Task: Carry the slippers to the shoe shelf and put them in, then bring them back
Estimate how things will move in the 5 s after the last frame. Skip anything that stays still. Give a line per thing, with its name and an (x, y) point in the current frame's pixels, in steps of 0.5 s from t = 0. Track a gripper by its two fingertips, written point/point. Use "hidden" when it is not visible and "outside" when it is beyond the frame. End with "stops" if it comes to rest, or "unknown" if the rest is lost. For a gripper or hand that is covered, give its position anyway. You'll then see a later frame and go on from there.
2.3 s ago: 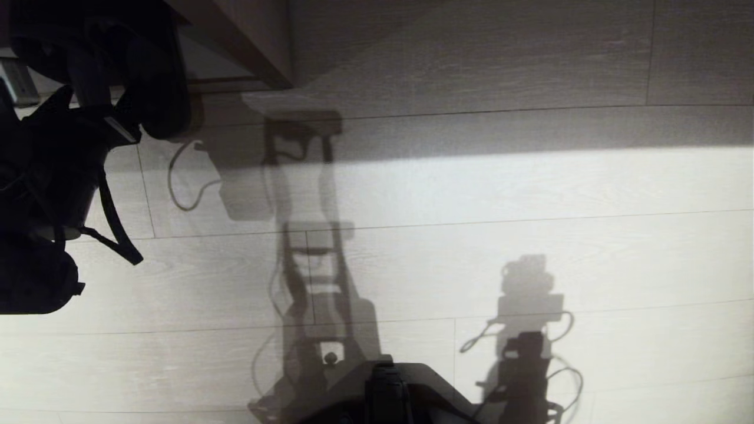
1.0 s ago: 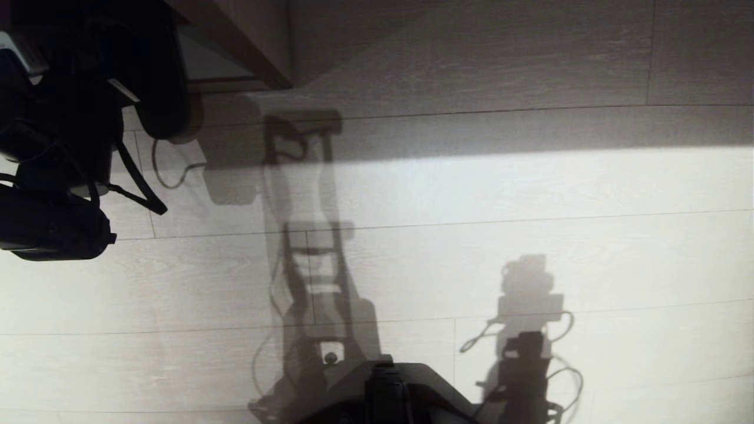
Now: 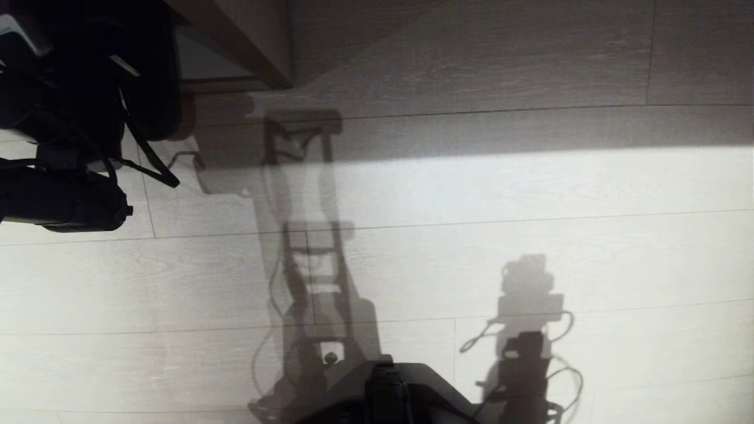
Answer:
dark grey-blue slipper: (135, 52) (136, 52) (137, 49) (129, 43) (121, 37) (111, 34) (92, 43) (87, 113) (43, 187) (15, 273) (18, 352)
dark grey-blue slipper: (61, 52) (61, 52) (61, 49) (51, 44) (41, 39) (28, 37) (5, 46) (1, 115) hidden hidden hidden
robot's left gripper: (50, 20)/(118, 2) (50, 20)/(119, 3) (50, 16)/(111, 0) (78, 11)/(83, 10) (71, 4)/(74, 3) outside outside (40, 68)/(43, 67) outside outside outside

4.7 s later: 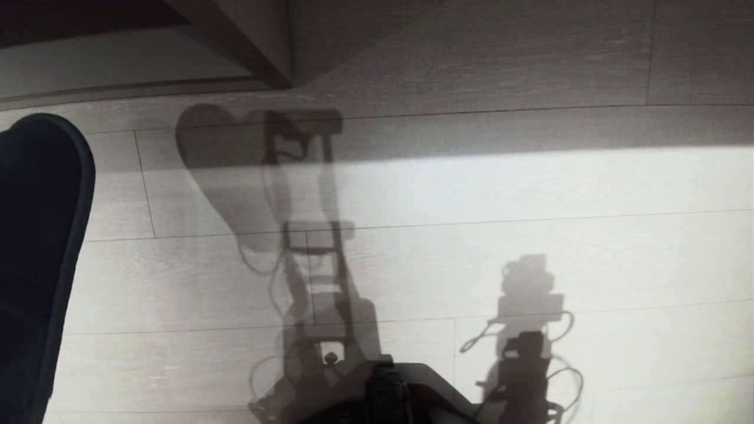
dark grey-blue slipper: (9, 304) (23, 374) (49, 423) (69, 423) (84, 423) stops

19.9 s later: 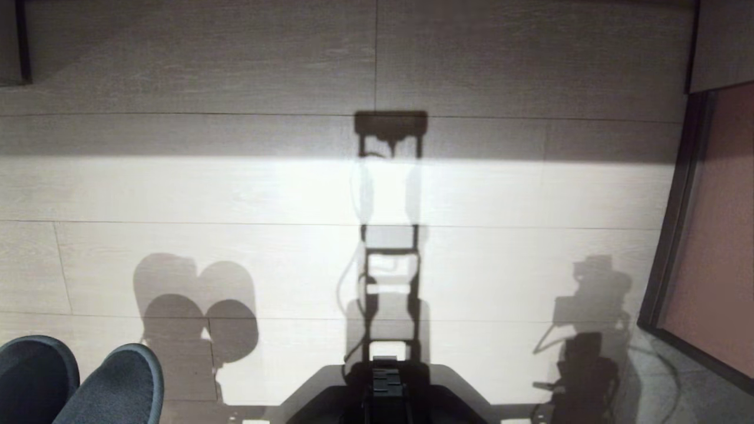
dark grey-blue slipper: (87, 423) (87, 423) (90, 423) (40, 423) (38, 343) (68, 219) (107, 133) (145, 72) (158, 38) (161, 27) (172, 38)
dark grey-blue slipper: (0, 423) (0, 423) (0, 423) hidden (0, 285) (0, 215) (13, 135) (53, 76) (75, 41) (82, 31) (94, 41)
robot's left gripper: outside outside outside outside outside outside (33, 93)/(38, 93) (83, 25)/(86, 25) outside outside outside

